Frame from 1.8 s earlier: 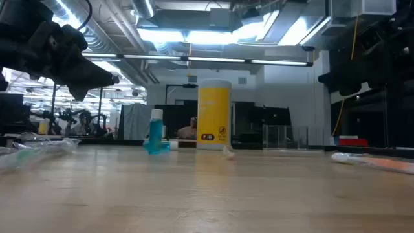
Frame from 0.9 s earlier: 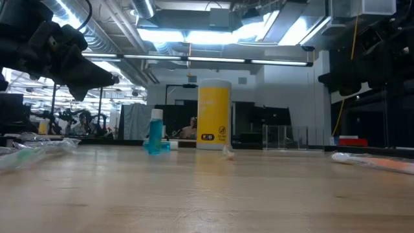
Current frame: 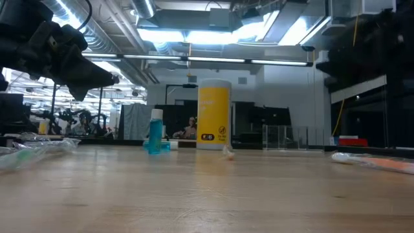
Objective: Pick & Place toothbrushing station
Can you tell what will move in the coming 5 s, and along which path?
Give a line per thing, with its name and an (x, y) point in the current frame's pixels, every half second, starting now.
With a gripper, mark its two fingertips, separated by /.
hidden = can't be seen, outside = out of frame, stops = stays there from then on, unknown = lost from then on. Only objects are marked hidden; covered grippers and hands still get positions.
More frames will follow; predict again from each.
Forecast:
robot's left gripper: (114, 83)/(112, 78) (114, 83)/(112, 78) (121, 46)/(120, 38) outside outside (76, 10)/(78, 6) (134, 28)/(135, 20) (148, 30)/(148, 28) (140, 29)/(142, 25) (117, 77)/(123, 73) (130, 66)/(130, 65)
robot's right gripper: (326, 53)/(315, 64) (317, 33)/(313, 56) (324, 8)/(315, 31) outside outside outside outside outside outside outside outside

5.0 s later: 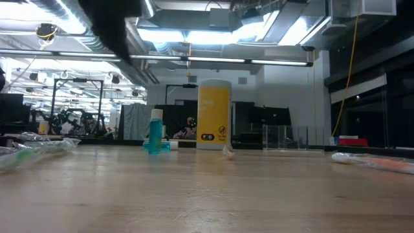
small blue mouthwash bottle with white cap: (160, 146) (160, 146) (160, 146) (160, 146) (161, 145) (160, 133) (156, 87) (149, 2) hidden hidden hidden
robot's left gripper: (130, 66)/(130, 65) (133, 99)/(131, 96) (149, 125)/(145, 123) (147, 138)/(145, 137) (149, 149)/(146, 149) (147, 147)/(146, 146) (147, 96)/(146, 92) outside outside outside outside

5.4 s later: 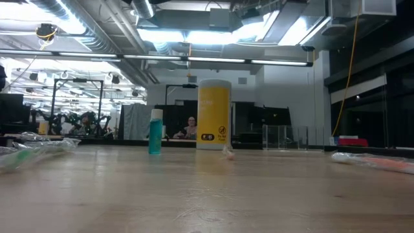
small blue mouthwash bottle with white cap: hidden hidden hidden hidden hidden hidden (299, 39) (296, 70) (293, 96) (289, 106) (290, 115)
robot's left gripper: outside outside outside outside (161, 20)/(155, 5) outside outside outside (144, 5)/(147, 0) outside outside
robot's right gripper: outside outside outside outside outside outside (298, 26)/(298, 31) (288, 72)/(291, 75) (290, 88)/(294, 90) (287, 96)/(290, 97) (291, 104)/(294, 106)

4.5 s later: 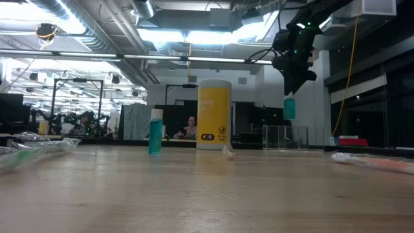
small blue mouthwash bottle with white cap: (289, 106) (290, 115) (292, 124) (291, 129) (291, 129) (291, 133) stops
robot's right gripper: (287, 96)/(290, 97) (291, 104)/(294, 106) (291, 116)/(294, 117) (291, 118)/(293, 118) (290, 117)/(292, 118) (291, 125)/(292, 125) (291, 123)/(293, 123) (290, 125)/(291, 126) (289, 125)/(291, 125) (288, 124)/(290, 125) (283, 122)/(285, 123)

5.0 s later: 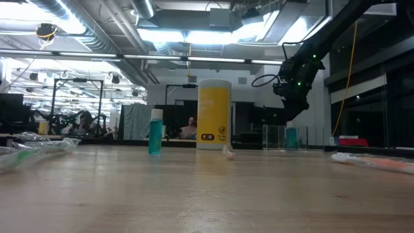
small blue mouthwash bottle with white cap: (155, 132) (155, 132) (155, 132) (155, 132) (155, 132) (155, 132) (154, 132) (156, 122) (164, 70) (172, 18) hidden
robot's left gripper: outside outside (129, 17)/(129, 13) (98, 55)/(98, 54) (136, 65)/(137, 63) (149, 110)/(153, 109) (148, 139)/(158, 137) (150, 145)/(161, 145) (165, 146)/(168, 145) (191, 48)/(190, 40) outside
robot's right gripper: (283, 122)/(285, 123) (263, 92)/(265, 96) (262, 44)/(260, 54) (304, 12)/(303, 23) outside/(314, 0) outside outside outside outside outside outside

